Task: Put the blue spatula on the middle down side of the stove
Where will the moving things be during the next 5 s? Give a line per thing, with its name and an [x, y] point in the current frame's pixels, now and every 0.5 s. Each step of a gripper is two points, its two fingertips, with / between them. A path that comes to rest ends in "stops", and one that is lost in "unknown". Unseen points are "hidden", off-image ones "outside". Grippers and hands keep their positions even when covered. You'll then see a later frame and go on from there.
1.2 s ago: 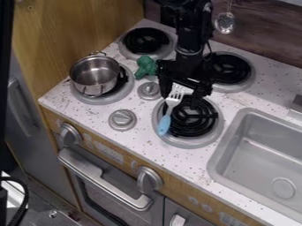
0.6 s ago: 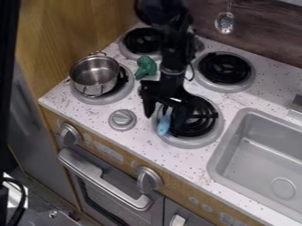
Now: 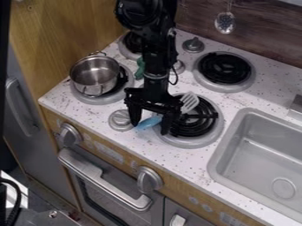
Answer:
spatula with blue handle: [169, 112] [158, 113] [147, 112] [148, 110] [148, 110] [150, 110] [157, 102] [158, 103] [157, 105] [157, 105] [150, 99]
black robot gripper: [135, 125]/[164, 134] [135, 130]/[160, 138] [130, 129]/[156, 139] [128, 125]/[152, 136] [128, 126]/[149, 135] [133, 131]/[147, 137] [140, 123]/[148, 126] [151, 102]/[157, 104] [144, 102]/[158, 107] [131, 109]/[156, 119] [123, 110]/[149, 122]

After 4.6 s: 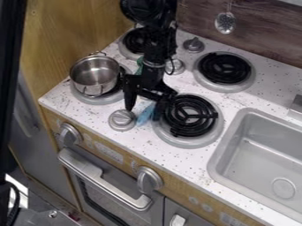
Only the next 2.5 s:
spatula with blue handle: [157, 105] [148, 98] [142, 92] [141, 90] [143, 92] [145, 93]
black robot gripper: [129, 111]/[156, 121] [121, 110]/[147, 122] [118, 110]/[141, 123] [121, 111]/[139, 122] [129, 115]/[140, 122] [135, 118]/[141, 121]

